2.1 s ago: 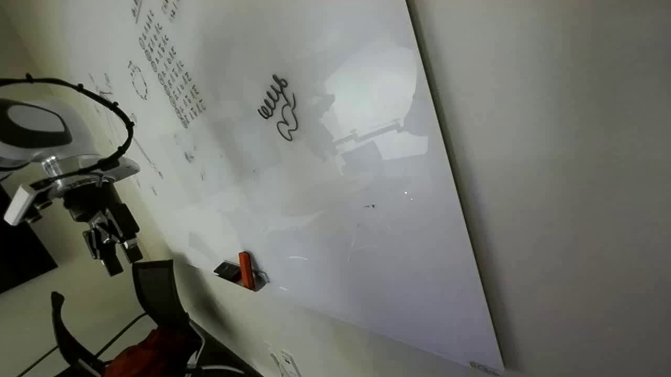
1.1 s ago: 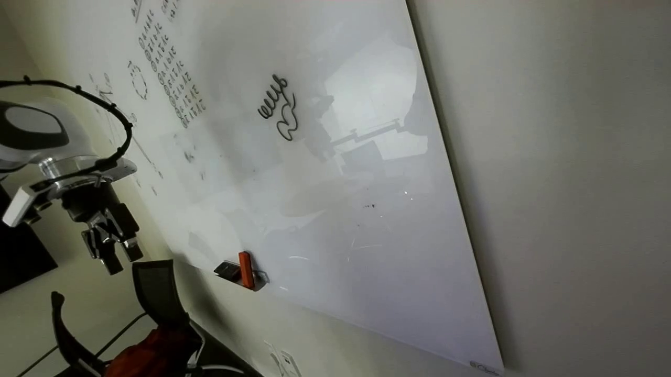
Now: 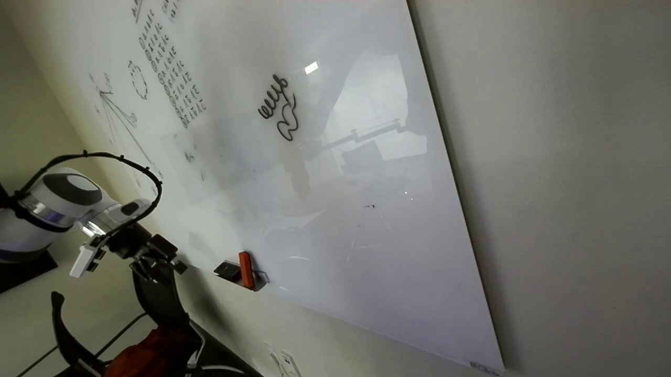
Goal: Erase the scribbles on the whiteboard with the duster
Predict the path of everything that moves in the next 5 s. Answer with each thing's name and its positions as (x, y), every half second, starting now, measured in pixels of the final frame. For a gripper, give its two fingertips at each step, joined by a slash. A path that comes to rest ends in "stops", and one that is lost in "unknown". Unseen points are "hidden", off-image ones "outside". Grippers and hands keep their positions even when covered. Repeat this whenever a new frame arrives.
gripper: (185, 270)/(171, 283) (185, 272)/(174, 284) (192, 290)/(183, 292) (208, 283)/(198, 284) (209, 281)/(200, 281) (217, 276)/(209, 271) (227, 280)/(217, 276) (227, 280)/(216, 276) (231, 274)/(219, 271) (237, 270)/(226, 268) (243, 272)/(231, 270)

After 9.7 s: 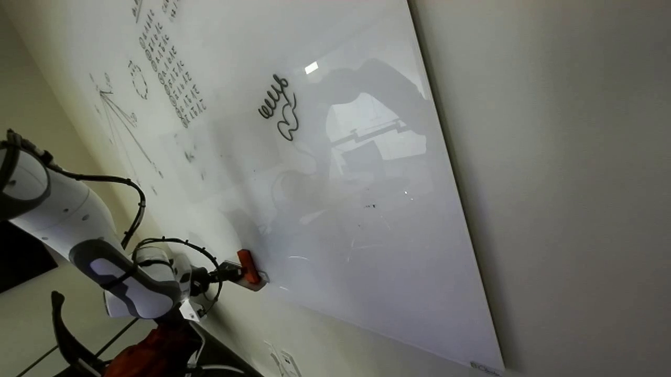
orange duster: (248, 267) (248, 267) (248, 267) (243, 268) (227, 265) (209, 239) (193, 203) (198, 196) (202, 185) (199, 138) (196, 114)
gripper: (246, 270)/(235, 272) (249, 264)/(238, 266) (250, 263)/(243, 264) (248, 264)/(242, 265) (228, 265)/(222, 267) (210, 235)/(205, 237) (192, 199)/(188, 204) (191, 191)/(188, 198) (204, 180)/(199, 187) (199, 129)/(193, 140) (194, 101)/(190, 114)

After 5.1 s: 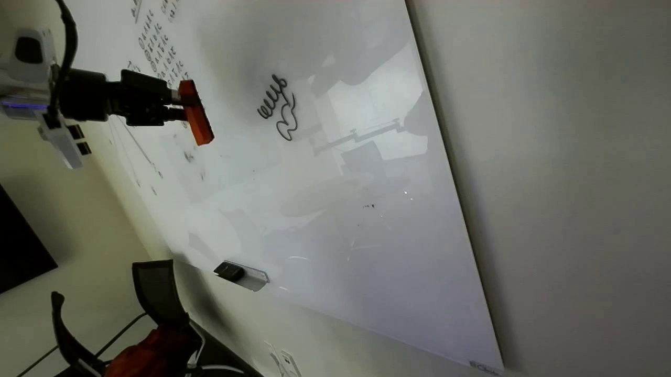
orange duster: (196, 112) (216, 102) (234, 107) (243, 111) (246, 113) (248, 120) (248, 116) (255, 98) (278, 76) (273, 91) (264, 112)
gripper: (195, 102)/(191, 115) (216, 91)/(210, 106) (232, 89)/(223, 105) (244, 99)/(233, 114) (246, 100)/(235, 116) (251, 108)/(239, 125) (252, 101)/(238, 118) (260, 83)/(244, 102) (286, 49)/(270, 73) (285, 81)/(269, 99) (272, 98)/(257, 113)

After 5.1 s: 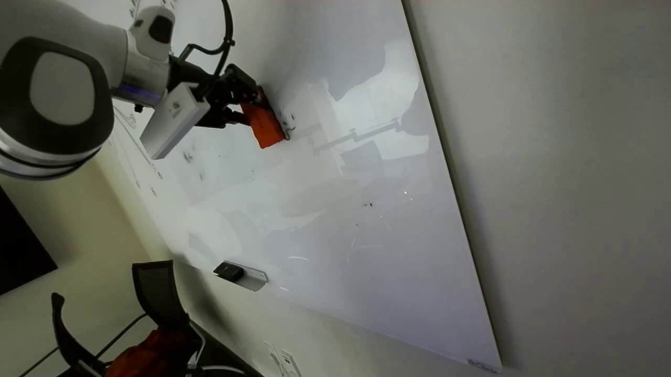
orange duster: (262, 117) (252, 132) (259, 126) (269, 123) (279, 120) (286, 120) (257, 160) (244, 188) (247, 192) (235, 220) (222, 242)
gripper: (267, 105)/(252, 120) (257, 121)/(242, 134) (263, 113)/(249, 127) (295, 84)/(280, 99) (308, 77)/(292, 93) (289, 109)/(274, 122) (259, 152)/(245, 162) (248, 178)/(235, 186) (250, 180)/(237, 188) (240, 213)/(227, 217) (228, 235)/(217, 237)

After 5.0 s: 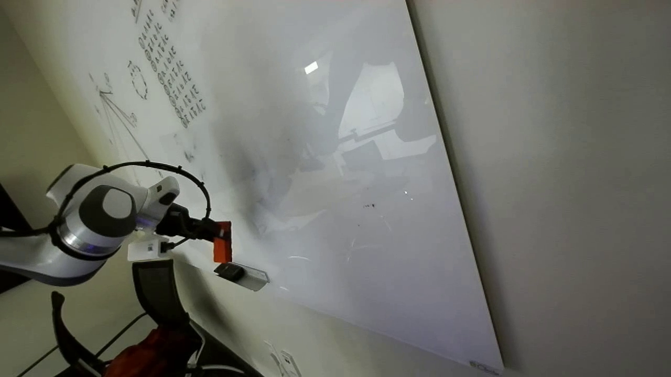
orange duster: (222, 242) (222, 250) (228, 252) (235, 253) (241, 254) (243, 257) (244, 260) (242, 265) stops
gripper: (228, 235)/(217, 237) (228, 242)/(217, 244) (226, 242)/(215, 244) (234, 244)/(223, 247) (246, 248)/(235, 251) (252, 256)/(242, 257) (247, 257)/(237, 257) (245, 262)/(236, 261) (247, 265)/(237, 264) (245, 261)/(230, 261) (223, 254)/(208, 256)

